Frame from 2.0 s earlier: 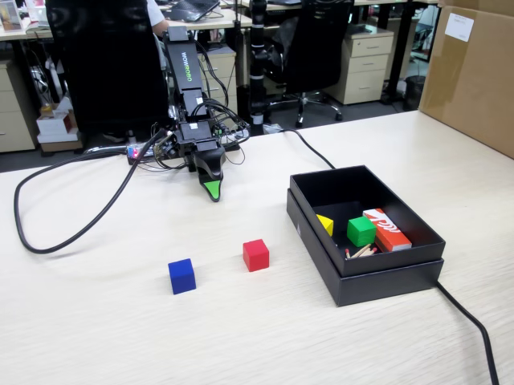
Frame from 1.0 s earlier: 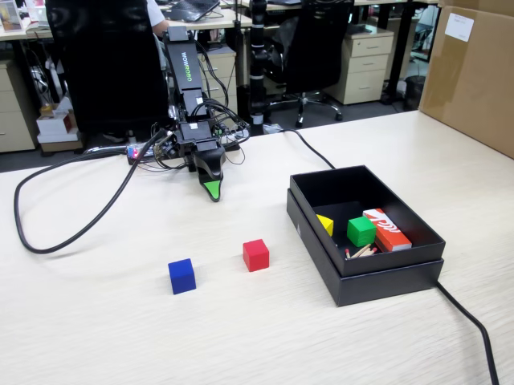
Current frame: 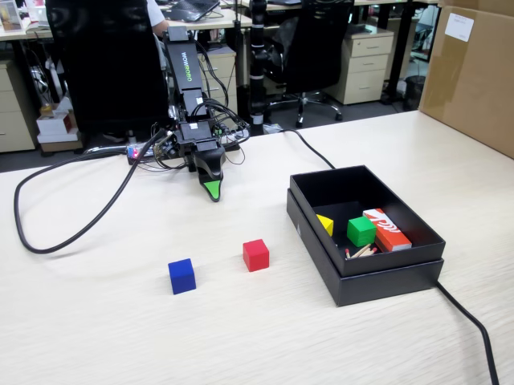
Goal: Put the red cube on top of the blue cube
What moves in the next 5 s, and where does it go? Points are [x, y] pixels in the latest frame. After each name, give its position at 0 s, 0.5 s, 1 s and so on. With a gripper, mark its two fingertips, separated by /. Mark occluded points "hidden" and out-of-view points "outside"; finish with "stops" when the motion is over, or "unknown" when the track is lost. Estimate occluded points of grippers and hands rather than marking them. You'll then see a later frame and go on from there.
red cube: [256, 255] [256, 255] [256, 255] [256, 255] [256, 255] [256, 255] [256, 255] [256, 255] [256, 255] [256, 253] [251, 238]
black robot gripper: [216, 201]/[218, 179] [216, 201]/[219, 179] [217, 199]/[221, 181] [225, 188]/[231, 176] [238, 191]/[247, 185] [247, 227]/[256, 231] [251, 247]/[259, 256] [252, 252]/[260, 263] [252, 253]/[259, 266] [252, 253]/[259, 266] [248, 241]/[253, 253]

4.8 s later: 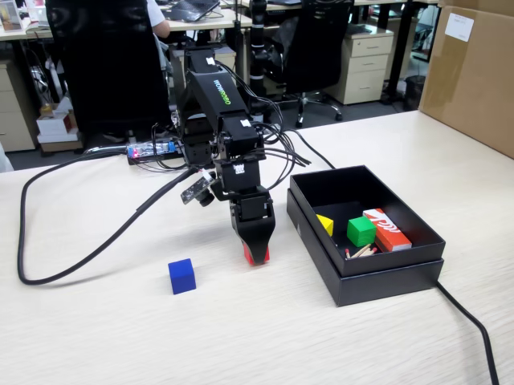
red cube: [256, 249] [243, 220] [203, 213] [180, 235] [176, 241] [176, 243] [177, 246] [177, 249] [177, 253] [176, 261] [174, 267]
black robot gripper: [253, 253]/[259, 265] [240, 225]/[244, 235] [202, 218]/[202, 229] [179, 239]/[177, 251] [175, 245]/[172, 257] [176, 248]/[172, 259] [176, 251]/[173, 262] [176, 252]/[173, 263] [177, 253]/[174, 265] [176, 251]/[173, 263] [176, 249]/[173, 261]

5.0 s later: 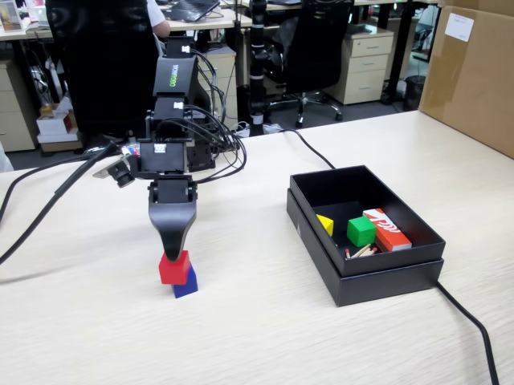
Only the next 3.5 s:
black robot gripper: [176, 249]/[173, 261] [212, 225]/[216, 228] [228, 205]/[236, 195] [222, 201]/[226, 183] [218, 201]/[221, 179] stops

